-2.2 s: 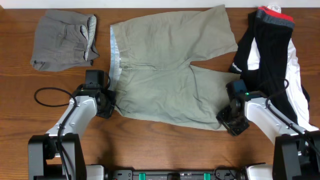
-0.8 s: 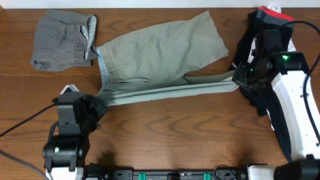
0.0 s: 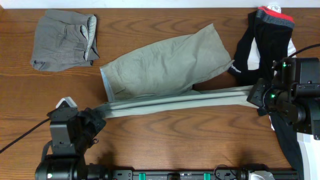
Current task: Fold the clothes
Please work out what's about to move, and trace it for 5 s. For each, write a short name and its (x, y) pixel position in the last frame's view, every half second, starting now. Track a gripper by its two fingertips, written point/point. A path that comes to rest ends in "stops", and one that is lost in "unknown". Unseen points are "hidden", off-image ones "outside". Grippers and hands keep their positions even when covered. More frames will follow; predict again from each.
khaki shorts: (167, 78) (170, 77) (167, 74) (164, 71) (161, 66) (161, 66) stops
robot's left gripper: (96, 111)/(96, 111) (90, 104)/(90, 104) (94, 68)/(94, 68) (92, 51)/(92, 51) (92, 49)/(94, 46) (83, 62)/(99, 46) (86, 80)/(105, 68) (86, 82)/(106, 70) (86, 82)/(106, 70) (87, 84)/(108, 72) (85, 93)/(106, 82)
robot's right gripper: (253, 92)/(253, 92) (246, 72)/(246, 72) (231, 44)/(231, 44) (217, 34)/(217, 34) (210, 34)/(212, 35) (201, 31)/(221, 35) (196, 44)/(196, 44) (195, 45)/(195, 45) (193, 29)/(193, 29) (187, 29)/(196, 28) (195, 41)/(195, 41)

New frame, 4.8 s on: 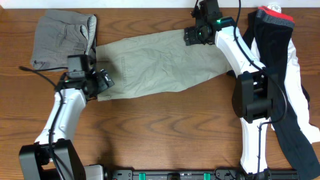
khaki shorts: (161, 64) (161, 64) (161, 64) (161, 64) (161, 64) (162, 64) (155, 69) (143, 77) (147, 69) (163, 67) (166, 65)
robot's left gripper: (87, 92)/(108, 80) (86, 93)/(107, 84) (86, 91)/(106, 82) (84, 89)/(103, 79) (91, 84)/(108, 74) (110, 80)/(111, 80) (100, 85)/(100, 84) (91, 88)/(91, 88) (105, 66)/(106, 65) (145, 52)/(146, 52) (171, 58)/(172, 58)
robot's right gripper: (186, 38)/(199, 37) (208, 50)/(208, 50) (214, 56)/(214, 56) (214, 57)/(214, 57) (214, 57)/(214, 57) (214, 57)/(214, 57) (206, 60)/(206, 60) (193, 67)/(193, 67) stops

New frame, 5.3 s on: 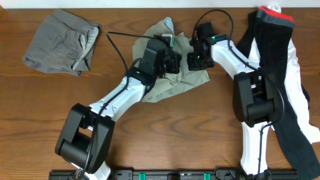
khaki shorts: (169, 64) (168, 66) (168, 67) (168, 67) (168, 67) (168, 67) (171, 63) (174, 58) stops
robot's left gripper: (180, 55)/(180, 55) (171, 53)/(191, 54) (147, 58)/(167, 55) (145, 61)/(165, 59) (135, 59)/(156, 56) (135, 60)/(156, 57) (135, 60)/(156, 57) (135, 60)/(156, 57) (132, 60)/(153, 57) (130, 61)/(151, 58) (130, 63)/(151, 60)
robot's right gripper: (192, 68)/(192, 68) (191, 68)/(191, 68) (191, 68)/(197, 68) (190, 61)/(197, 61) (189, 60)/(197, 60) (185, 64)/(185, 64) (192, 45)/(192, 45) (191, 47)/(209, 45) (198, 34)/(198, 34) (195, 46)/(195, 46) (207, 54)/(207, 54)

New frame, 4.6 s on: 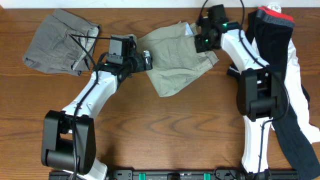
khaki shorts: (175, 57) (175, 57) (159, 59) (152, 59) (151, 59) (151, 59) (151, 59) (151, 59) (150, 59) (147, 59) (135, 52)
robot's left gripper: (130, 61)/(151, 58) (128, 65)/(148, 62) (113, 66)/(134, 60) (106, 67)/(127, 61) (126, 61)/(148, 59) (156, 54)/(179, 56) (163, 59)/(184, 61) (169, 62)/(189, 66) (176, 60)/(184, 63) (169, 69)/(170, 70) (151, 45)/(151, 45)
robot's right gripper: (199, 46)/(199, 46) (207, 56)/(207, 56) (181, 69)/(181, 69) (170, 62)/(177, 61) (201, 34)/(218, 35) (219, 36)/(237, 40) stops

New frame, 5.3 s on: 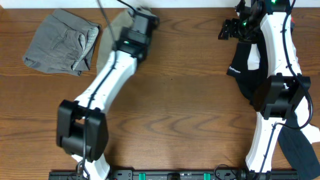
khaki shorts: (124, 42) (111, 41) (99, 39) (88, 37) (87, 37) (87, 37) (87, 37) (87, 37) (87, 37) (84, 30) (81, 24)
robot's left gripper: (127, 30)/(128, 30) outside outside outside/(67, 2) (99, 17)/(119, 27) (101, 28)/(123, 33) (107, 39)/(128, 42) (105, 43)/(126, 46) (108, 47)/(123, 48) (115, 48)/(117, 49) (79, 9)/(80, 9)
robot's right gripper: (219, 37)/(238, 40) (219, 36)/(238, 40) (214, 37)/(233, 39) (209, 35)/(228, 37) (208, 36)/(228, 38) stops

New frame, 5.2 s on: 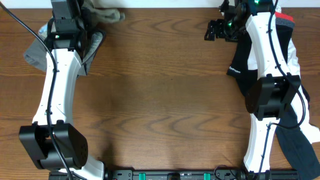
khaki shorts: (80, 21) (91, 32) (101, 43) (107, 49) (107, 49) (105, 46) (100, 38) (94, 31) (81, 24) (56, 20) (31, 15)
robot's left gripper: (71, 11)/(72, 11) (73, 13)/(73, 13) (94, 29)/(110, 32) (104, 45)/(125, 50) (127, 59)/(145, 67) (125, 60)/(143, 67) (132, 60)/(132, 60) (114, 34)/(115, 34) (74, 4)/(74, 4) outside outside
robot's right gripper: (205, 38)/(225, 39) (204, 38)/(223, 39) (204, 37)/(223, 39) (204, 37)/(223, 39) (204, 38)/(224, 40) (204, 38)/(224, 40) (204, 38)/(224, 40) (203, 38)/(223, 40) (203, 39)/(223, 40) (199, 40)/(219, 40) (196, 41)/(217, 42)

